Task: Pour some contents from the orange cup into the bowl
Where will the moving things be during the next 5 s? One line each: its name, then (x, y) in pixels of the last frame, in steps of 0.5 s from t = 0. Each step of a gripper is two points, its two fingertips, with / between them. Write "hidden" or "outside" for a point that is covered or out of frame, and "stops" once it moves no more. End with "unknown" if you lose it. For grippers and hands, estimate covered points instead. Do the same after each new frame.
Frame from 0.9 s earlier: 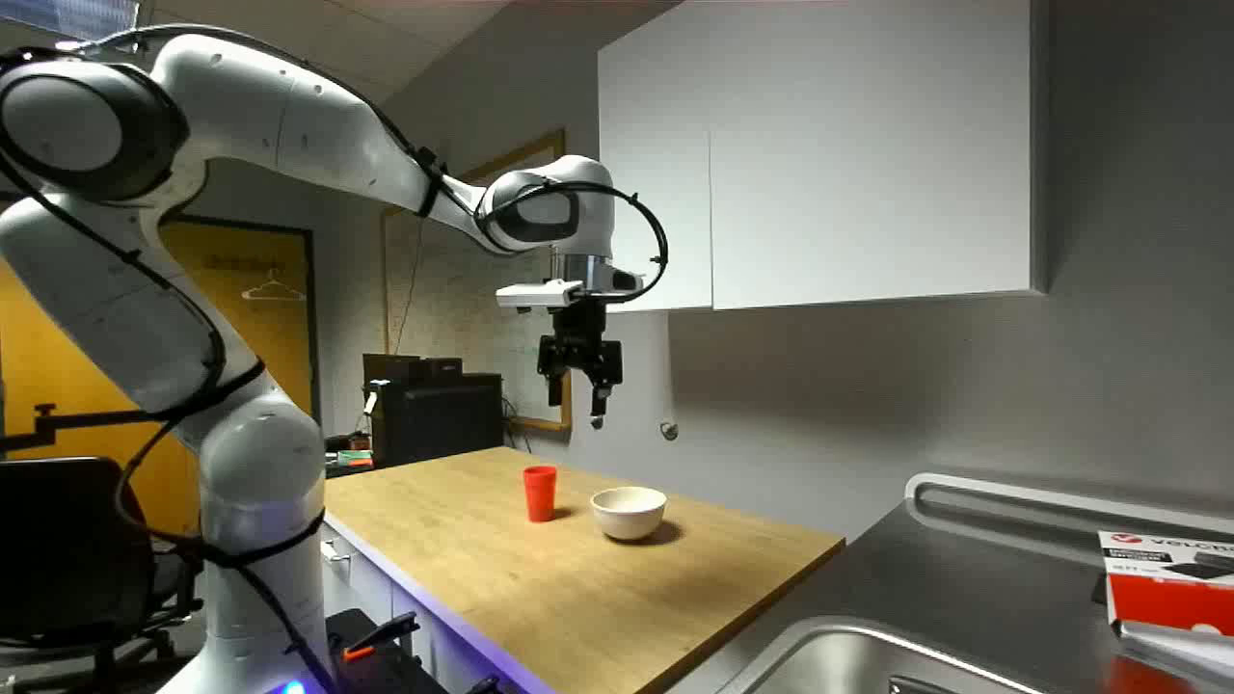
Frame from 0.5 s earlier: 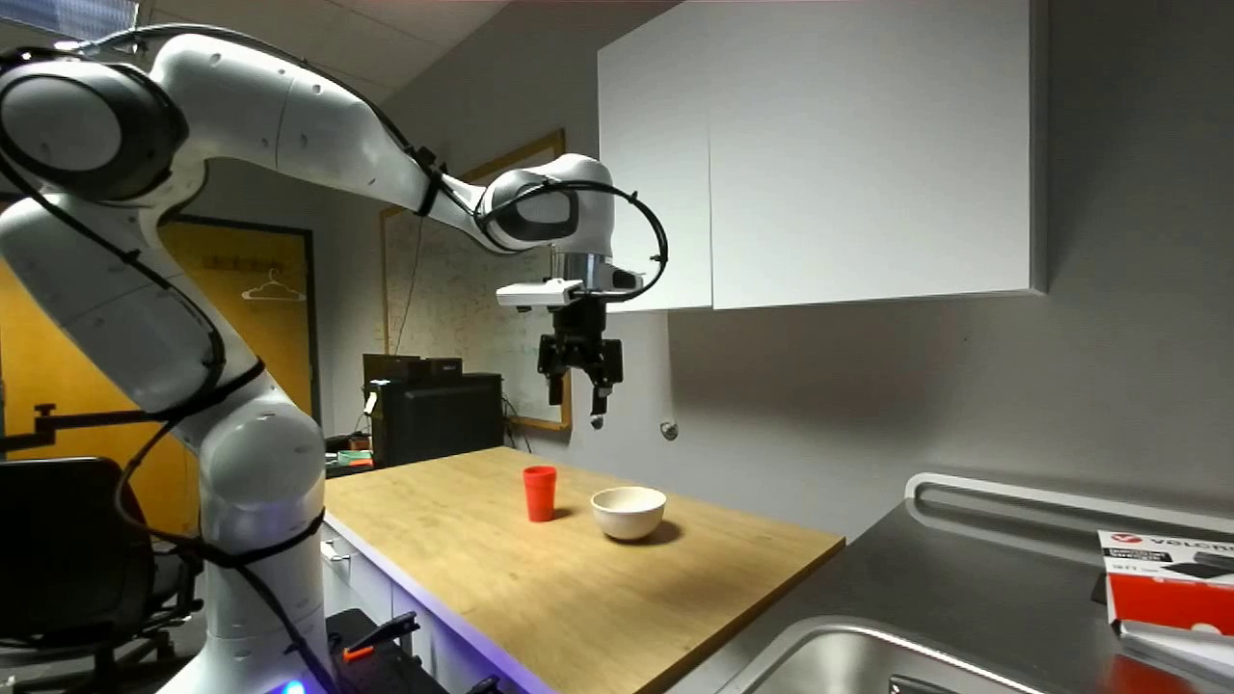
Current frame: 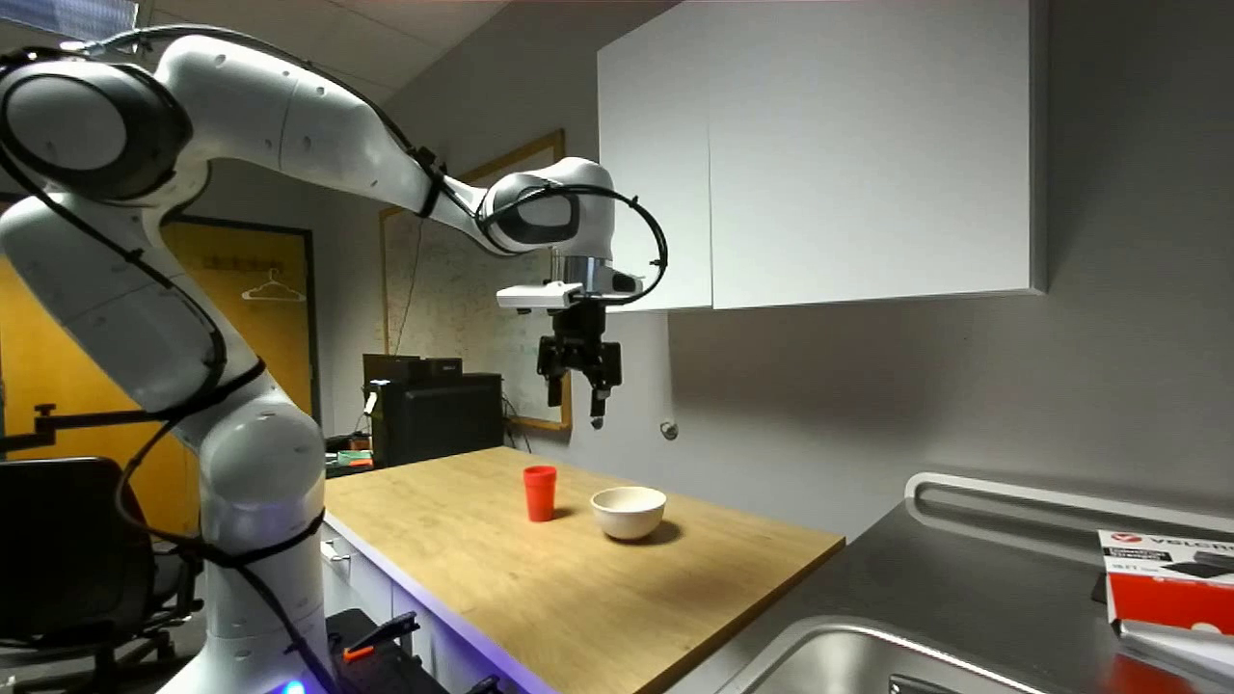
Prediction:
orange plastic cup: (540, 494) (540, 494) (540, 494) (540, 494) (540, 494) (539, 494) (539, 494) (551, 487) (585, 463) (615, 445) (620, 439)
gripper: (598, 416)/(557, 406) (585, 429)/(545, 421) (568, 437)/(528, 433) (553, 457)/(513, 454) (544, 468)/(506, 464) (544, 478)/(506, 473) (542, 490)/(518, 486) (537, 485)/(534, 485) (562, 465)/(560, 465) (611, 431)/(609, 430) (614, 429)/(612, 427)

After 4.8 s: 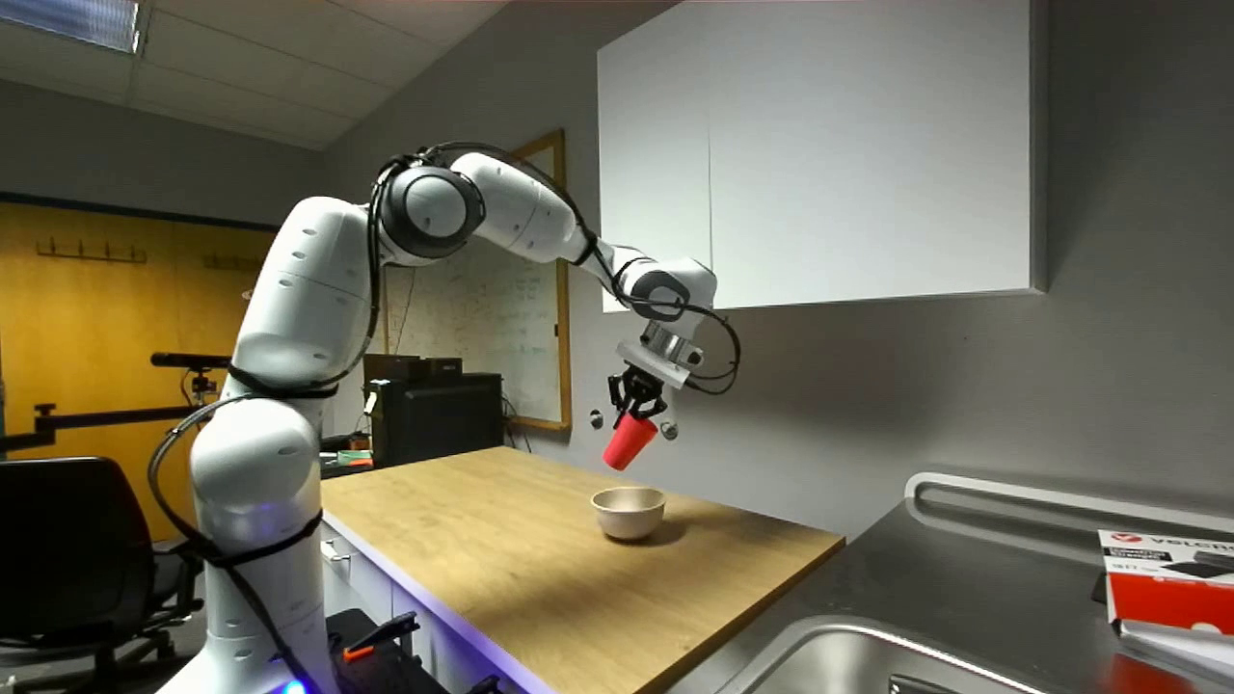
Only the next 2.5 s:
orange plastic cup: (629, 441) (607, 436) (600, 440) (594, 444) (596, 441) (603, 436)
gripper: (620, 430)/(617, 428) (599, 422)/(597, 420) (592, 431)/(591, 428) (592, 438)/(591, 435) (598, 428)/(597, 426) (608, 424)/(608, 422)

